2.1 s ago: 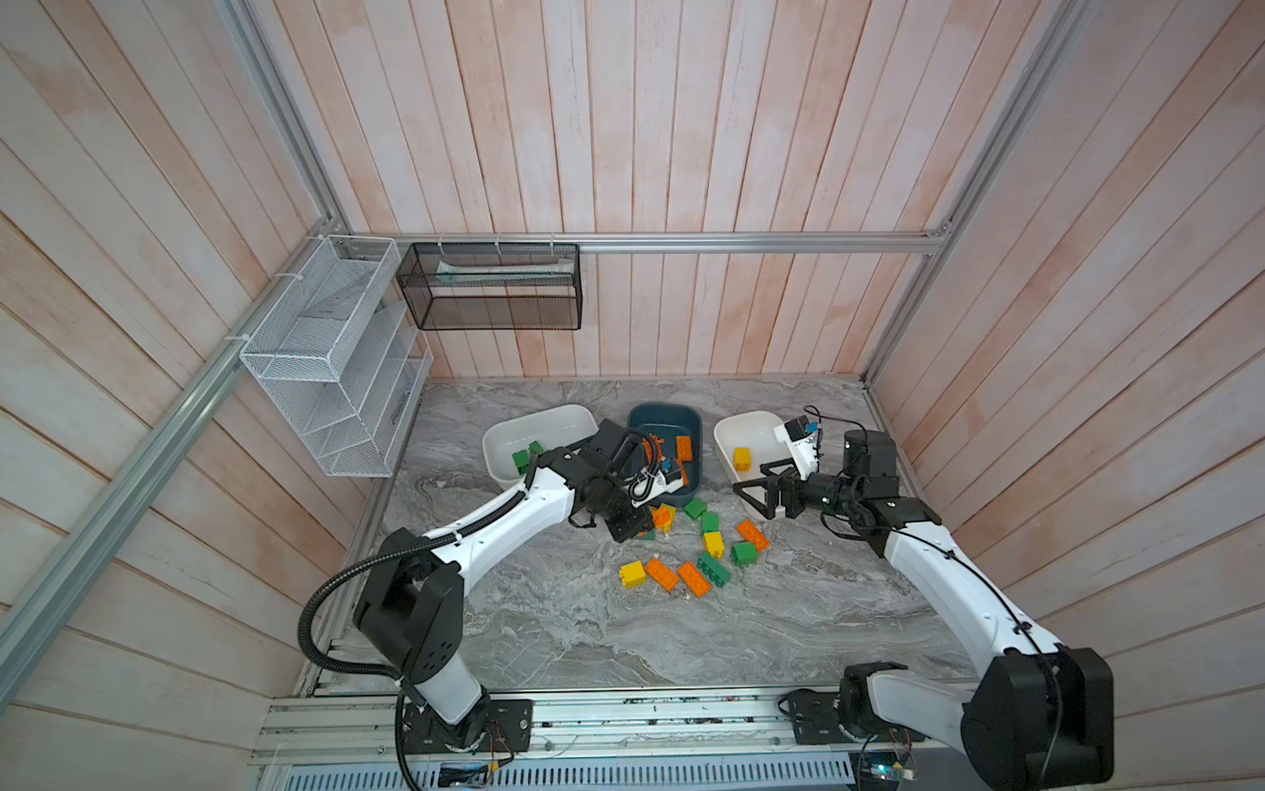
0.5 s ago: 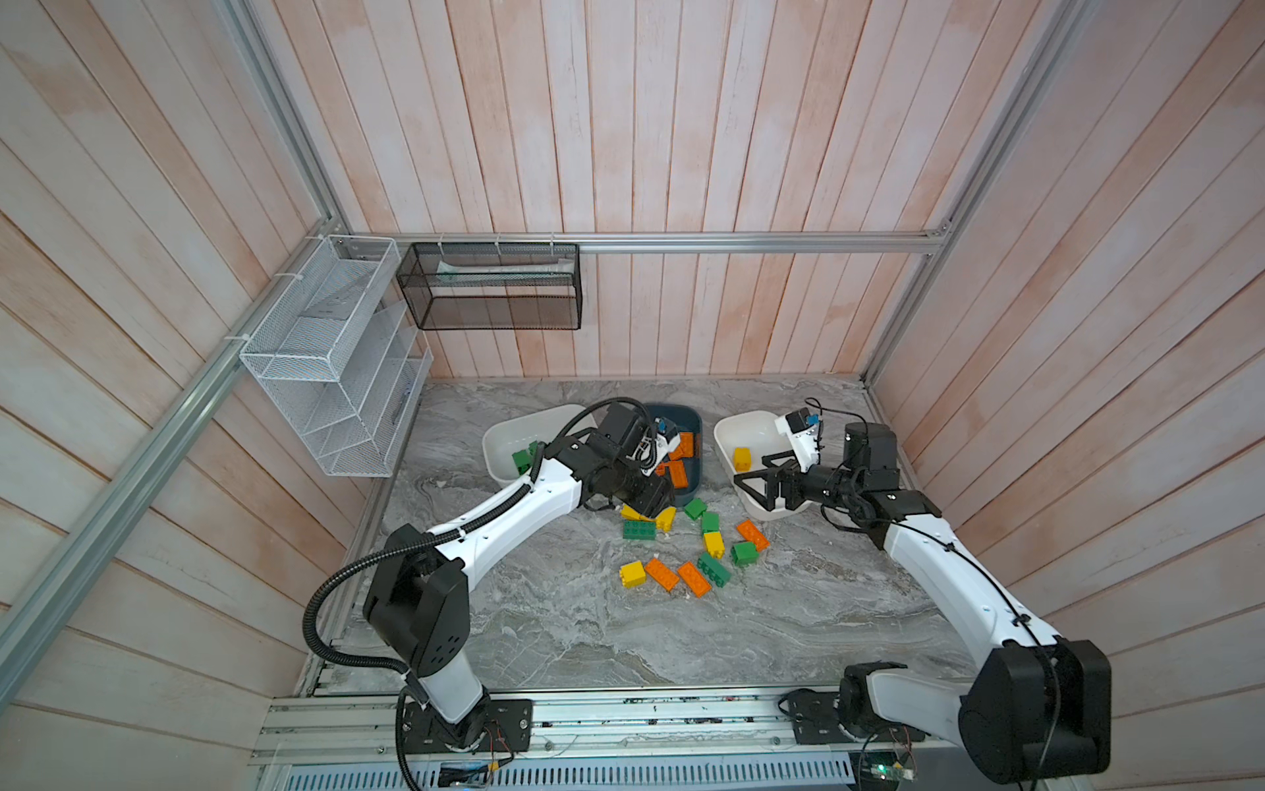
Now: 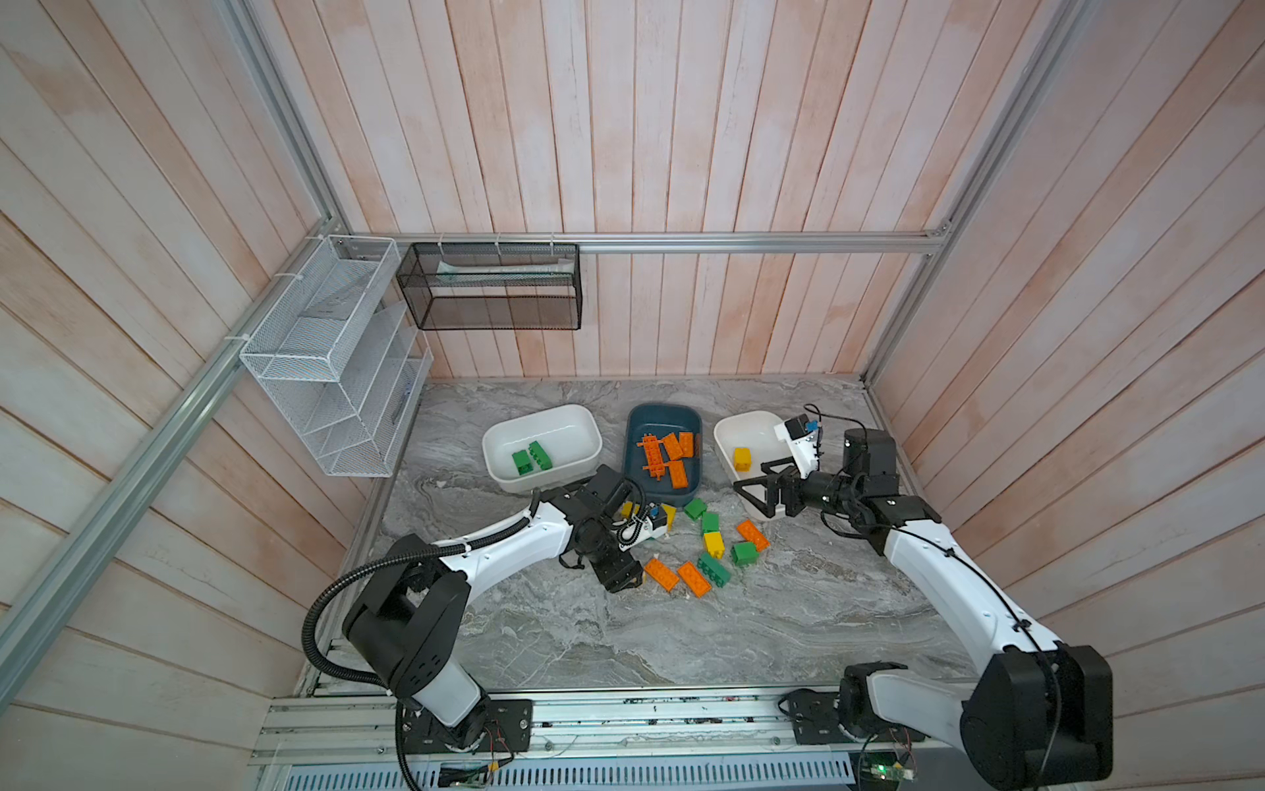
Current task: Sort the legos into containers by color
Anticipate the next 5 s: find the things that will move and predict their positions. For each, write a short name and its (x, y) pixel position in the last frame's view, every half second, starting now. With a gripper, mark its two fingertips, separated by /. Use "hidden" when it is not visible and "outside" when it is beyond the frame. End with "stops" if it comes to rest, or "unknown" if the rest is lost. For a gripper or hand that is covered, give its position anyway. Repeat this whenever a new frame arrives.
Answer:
yellow lego brick: hidden hidden hidden (712, 461) (747, 429) hidden (735, 439) stops
robot's left gripper: (623, 556)/(639, 585) (632, 567)/(640, 586) (644, 546)/(650, 560) (707, 452)/(719, 460) (743, 426)/(756, 430) (733, 424)/(761, 432) (687, 429)/(721, 439) (605, 509)/(636, 502) (599, 519)/(626, 503) (607, 526)/(629, 502) (612, 528)/(631, 501)
robot's right gripper: (736, 485)/(762, 468) (736, 486)/(762, 469) (739, 485)/(766, 469) (758, 473)/(789, 460) (770, 466)/(805, 454) stops

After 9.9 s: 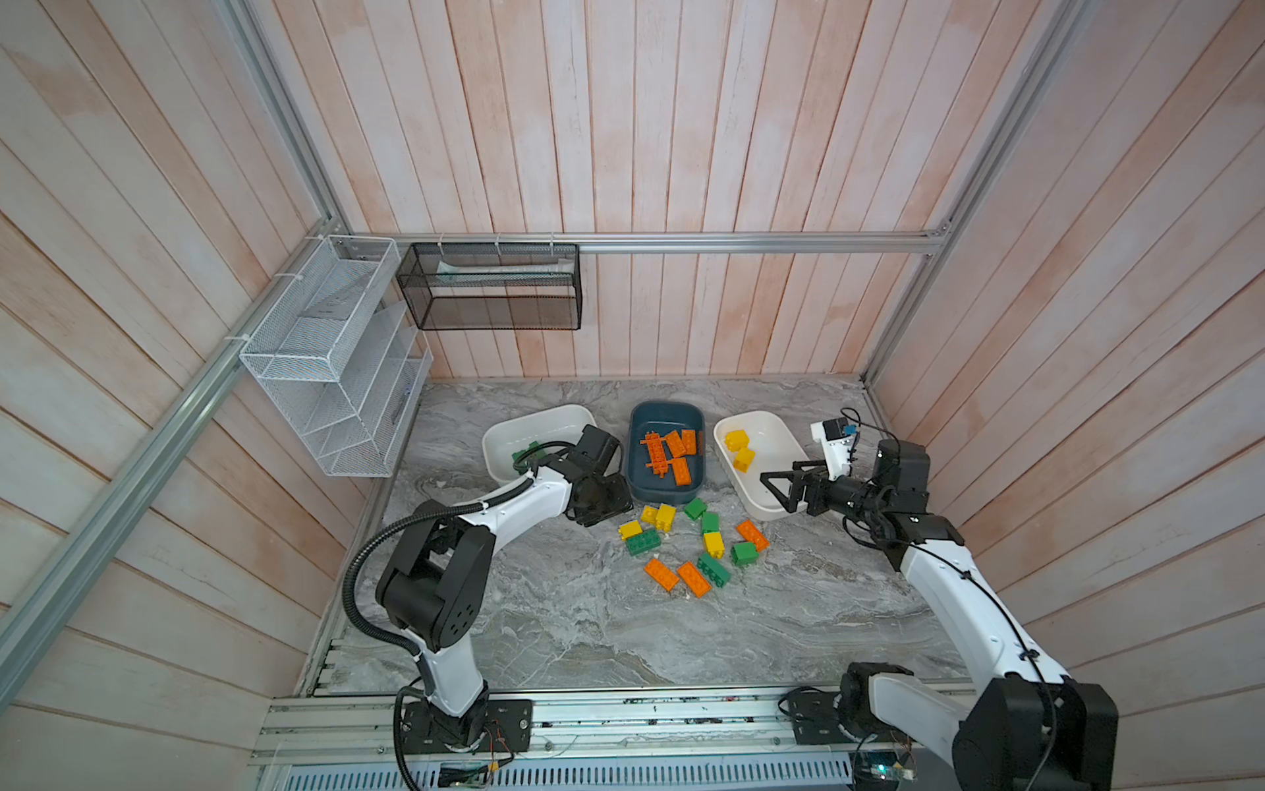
yellow lego brick: (630, 530) (630, 530) hidden hidden hidden hidden (757, 488) stops
robot's left gripper: (608, 514)/(632, 504) (615, 508)/(636, 521) (620, 515)/(636, 533) (623, 523)/(639, 542) (626, 521)/(635, 531) (704, 441)/(715, 448) (746, 457)/(764, 466) (716, 462)/(737, 486) (632, 523)/(640, 552) (631, 508)/(635, 537) (638, 495)/(640, 524)
robot's right gripper: (763, 476)/(793, 466) (763, 476)/(793, 466) (763, 476)/(793, 466) (763, 476)/(793, 466) (763, 477)/(793, 467) (772, 464)/(807, 456) (785, 457)/(825, 451) (785, 457)/(823, 450) (781, 466)/(817, 457) stops

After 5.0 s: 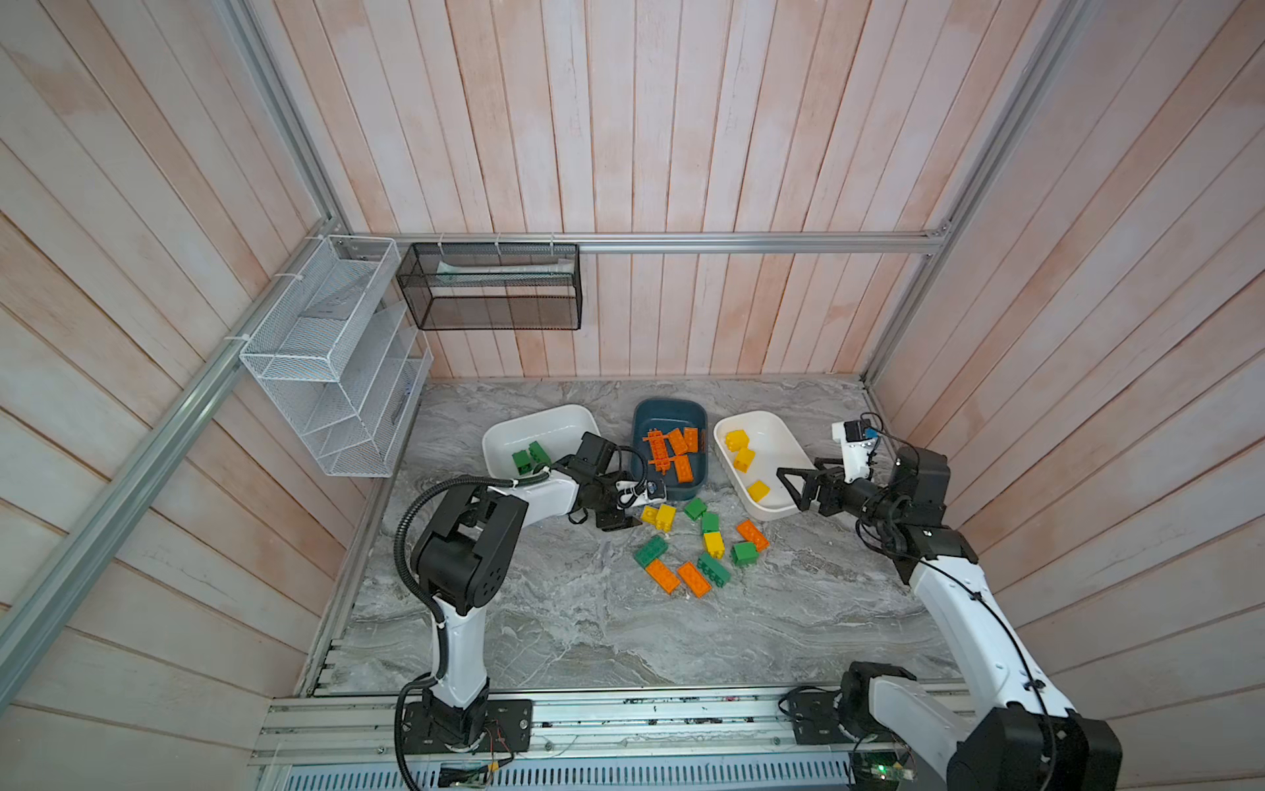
yellow lego brick: (648, 514) (650, 516) (650, 517) (648, 522) (676, 486) hidden (771, 502) stops
robot's left gripper: (638, 495)/(640, 524) (649, 503)/(648, 528) (651, 513)/(650, 532) (646, 521)/(645, 534) (692, 477)/(697, 490) (757, 458)/(766, 468) (764, 460)/(782, 481) (702, 447)/(727, 468) (664, 511)/(697, 519) (652, 517)/(682, 524) (655, 517)/(674, 523)
robot's right gripper: (780, 471)/(815, 462) (778, 472)/(813, 464) (777, 472)/(811, 464) (778, 472)/(812, 463) (780, 468)/(814, 459) (793, 460)/(834, 455) stops

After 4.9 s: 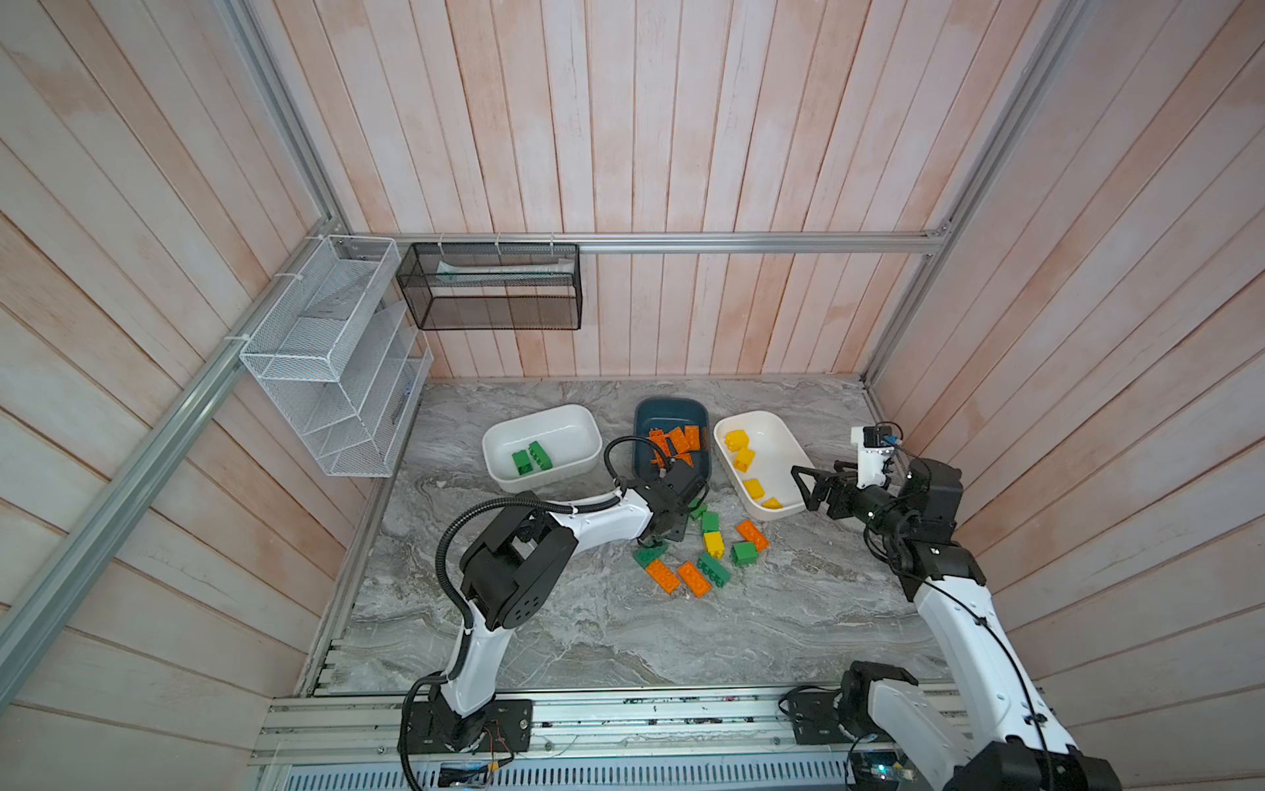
robot's left gripper: (652, 517)/(675, 523) (656, 520)/(670, 524) (717, 481)/(732, 487) (764, 467)/(777, 474) (756, 459)/(784, 475) (690, 502)/(721, 523) (640, 543)/(667, 565) (645, 542)/(664, 557) (638, 536)/(650, 545) (588, 445)/(602, 451) (535, 433)/(549, 433)
robot's right gripper: (795, 469)/(835, 465) (794, 469)/(835, 465) (797, 466)/(838, 463) (805, 462)/(849, 460) (805, 462)/(849, 460) (796, 470)/(835, 464) (762, 502)/(793, 486) (752, 512)/(781, 493) (752, 512)/(782, 494) (738, 513)/(765, 494) (727, 513)/(753, 494)

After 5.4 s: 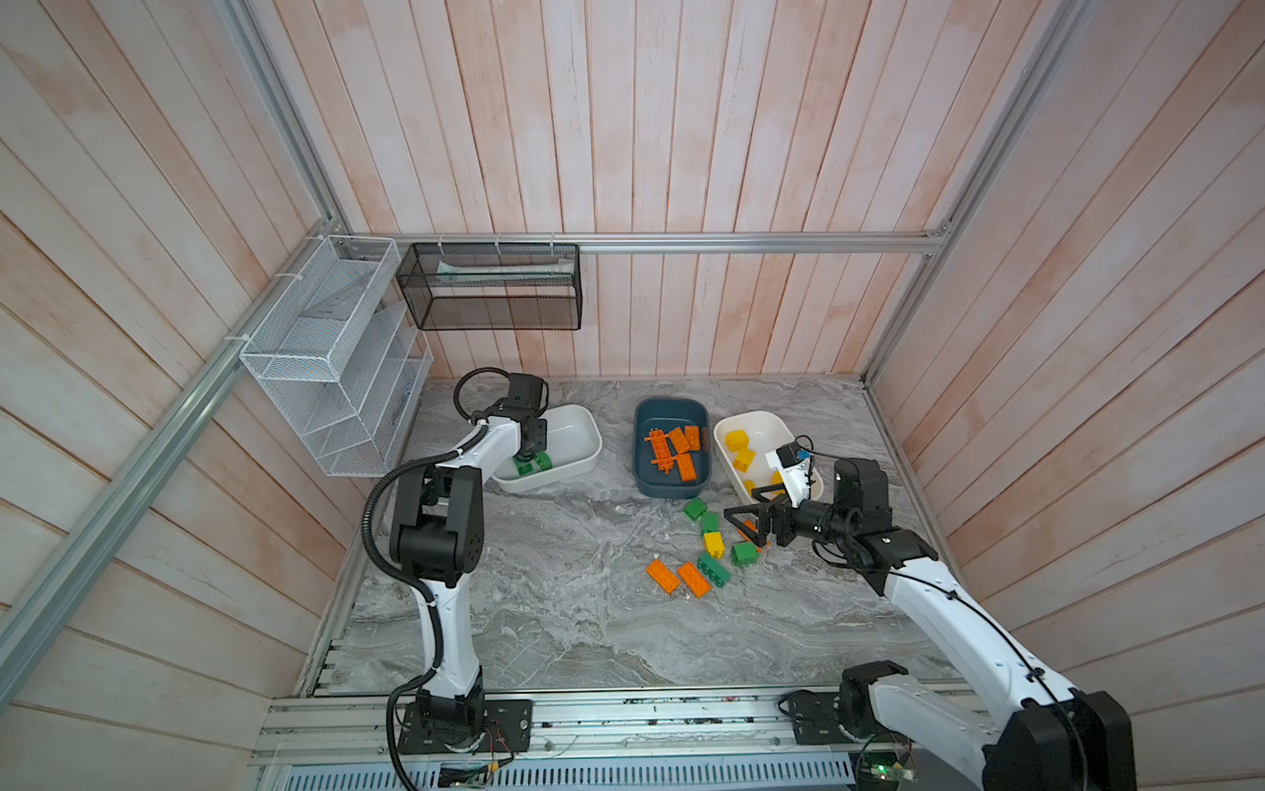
long orange lego brick: (662, 577) (662, 577) (662, 577) (662, 577) (662, 577) (664, 579) (657, 565) (650, 520) (648, 456) (647, 467) (644, 467)
robot's left gripper: (512, 437)/(531, 438) (528, 432)/(558, 434) (612, 487)/(644, 492) (635, 535)/(669, 529) (641, 564)/(670, 549) (645, 577)/(668, 564) (645, 582)/(658, 575) (641, 496)/(657, 492) (639, 444)/(653, 443) (624, 442)/(669, 441) (597, 442)/(646, 436)
robot's right gripper: (726, 512)/(752, 494) (727, 511)/(754, 493) (733, 510)/(762, 491) (739, 509)/(769, 491) (744, 507)/(775, 490) (747, 507)/(778, 491) (747, 513)/(776, 499) (745, 512)/(771, 499) (743, 499)/(769, 484) (720, 530)/(746, 509) (699, 531)/(726, 515)

